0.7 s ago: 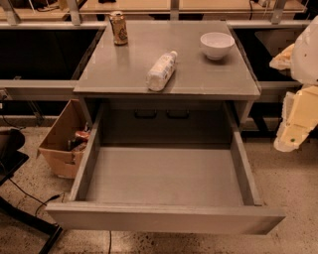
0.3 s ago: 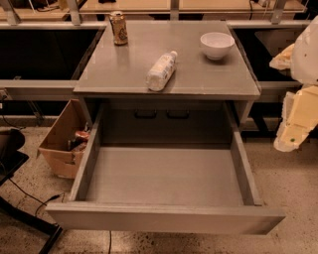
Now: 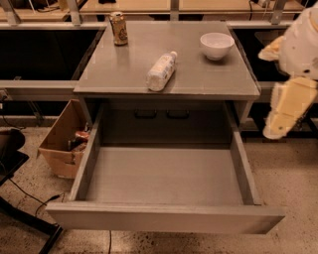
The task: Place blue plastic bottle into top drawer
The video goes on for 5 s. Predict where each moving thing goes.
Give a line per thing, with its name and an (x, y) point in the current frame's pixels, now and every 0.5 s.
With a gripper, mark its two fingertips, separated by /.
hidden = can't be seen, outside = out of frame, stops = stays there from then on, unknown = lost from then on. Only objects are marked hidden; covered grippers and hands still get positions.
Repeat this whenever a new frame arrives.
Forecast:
clear plastic bottle with blue-white label: (162, 71) (162, 71) (162, 71) (162, 71) (162, 71) (162, 71) (162, 71) (161, 71) (160, 70) (160, 68) (166, 64)
robot gripper: (259, 56)/(269, 136) (216, 37)/(241, 110) (182, 25)/(220, 87) (162, 18)/(209, 73) (160, 18)/(207, 73) (152, 22)/(203, 62) (145, 34)/(195, 64) (142, 52)/(184, 72) (147, 62)/(175, 76) (152, 62)/(173, 74) (158, 57)/(180, 71)

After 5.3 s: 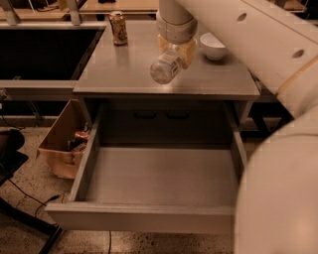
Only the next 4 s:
clear plastic bottle with blue-white label: (171, 62) (167, 82) (160, 123) (159, 153) (164, 159) (165, 160) (163, 165) (161, 172) (159, 178)
robot gripper: (162, 53)/(185, 68) (159, 70)/(184, 91) (156, 112)/(175, 134) (158, 145)/(171, 165) (163, 154)/(174, 171) (164, 155)/(174, 172) (162, 148)/(178, 175) (157, 137)/(184, 179) (153, 126)/(190, 183)

